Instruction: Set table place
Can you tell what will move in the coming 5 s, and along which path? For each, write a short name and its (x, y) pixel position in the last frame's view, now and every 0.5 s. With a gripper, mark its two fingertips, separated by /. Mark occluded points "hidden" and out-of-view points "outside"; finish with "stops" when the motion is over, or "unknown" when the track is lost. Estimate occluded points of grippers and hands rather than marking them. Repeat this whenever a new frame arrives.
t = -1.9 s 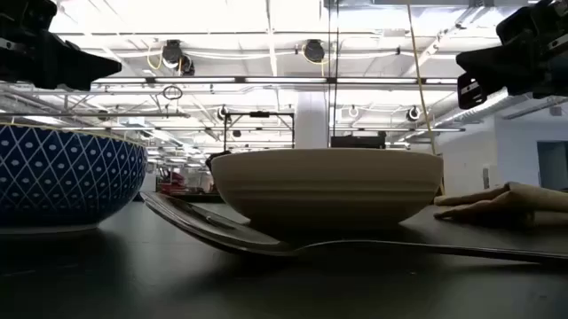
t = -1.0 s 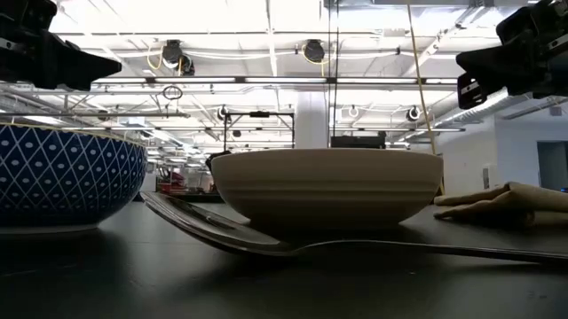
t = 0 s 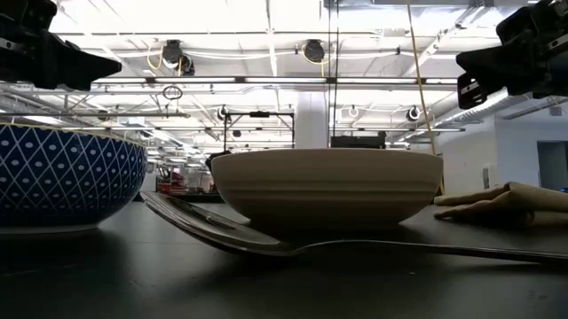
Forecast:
left gripper: (121, 66)/(89, 87) (121, 66)/(89, 87) (121, 66)/(89, 87) (121, 66)/(89, 87) (121, 66)/(89, 86) (121, 55)/(89, 81) (120, 38)/(90, 77) (118, 32)/(90, 76) (116, 41)/(91, 83) (110, 28)/(93, 74) (103, 24)/(102, 56)

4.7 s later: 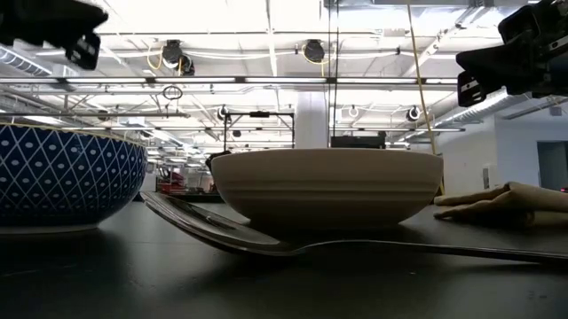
left gripper: (107, 16)/(94, 66) (99, 30)/(107, 49) (91, 43)/(121, 33) (115, 60)/(155, 35) (123, 92)/(171, 58) (123, 107)/(166, 88) (121, 118)/(155, 117) (116, 130)/(145, 145) (102, 154)/(136, 163) (89, 177)/(127, 182) (96, 180)/(124, 183)

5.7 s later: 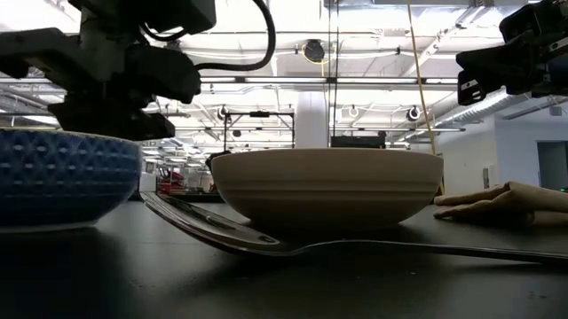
blue patterned bowl: (54, 175) (104, 127) (154, 79) (204, 67) (252, 89) (292, 111) (302, 130) (310, 150) (309, 167) (309, 178) (318, 175)
wide white bowl: (328, 187) (328, 187) (328, 187) (328, 187) (328, 187) (328, 187) (328, 187) (328, 187) (326, 187) (329, 187) (348, 187)
left gripper: (106, 184)/(119, 185) (144, 130)/(155, 132) (182, 75)/(191, 78) (222, 62)/(231, 66) (262, 89)/(270, 91) (297, 113)/(304, 115) (309, 131)/(316, 132) (318, 151)/(325, 152) (313, 166)/(320, 167) (310, 174)/(317, 175) (319, 170)/(328, 171)

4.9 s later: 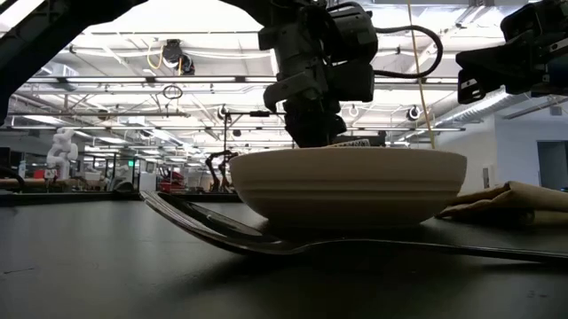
left gripper: (319, 170)/(327, 171) (316, 170)/(332, 170) (316, 120)/(328, 119) (316, 71)/(323, 69) (316, 41)/(320, 38) outside outside outside outside outside outside

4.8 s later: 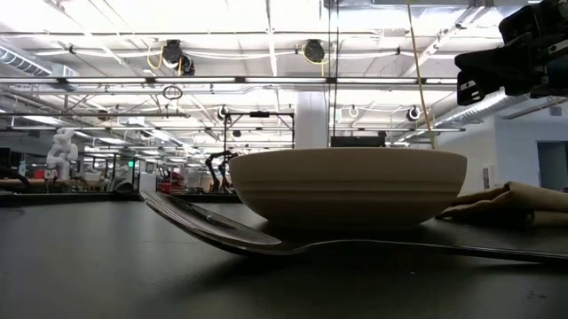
left gripper: outside outside (148, 4)/(125, 46) (147, 28)/(123, 59) (147, 51)/(120, 71) (151, 51)/(140, 55) (155, 45)/(151, 48) (155, 36)/(154, 39) (157, 41)/(156, 45) (157, 45)/(156, 48) (157, 46)/(156, 50)
right gripper: (455, 61)/(461, 102) (455, 61)/(461, 102) (455, 60)/(461, 105) (452, 49)/(461, 92) (449, 39)/(461, 80) (443, 42)/(456, 65) (417, 80)/(420, 87) (373, 115)/(375, 118) (340, 140)/(344, 142) (327, 150)/(335, 152) (320, 157)/(330, 160)

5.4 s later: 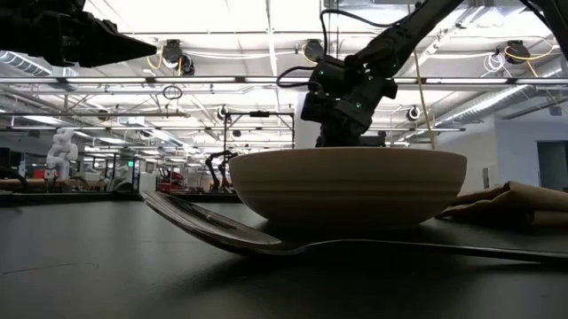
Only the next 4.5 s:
right gripper: (313, 162)/(327, 166) (319, 174)/(337, 178) (326, 184)/(344, 190) (331, 189)/(348, 194) (336, 193)/(352, 198) (341, 196)/(352, 199) (346, 198)/(352, 199) (344, 194)/(350, 195) (341, 188)/(346, 189) (338, 183)/(343, 184)

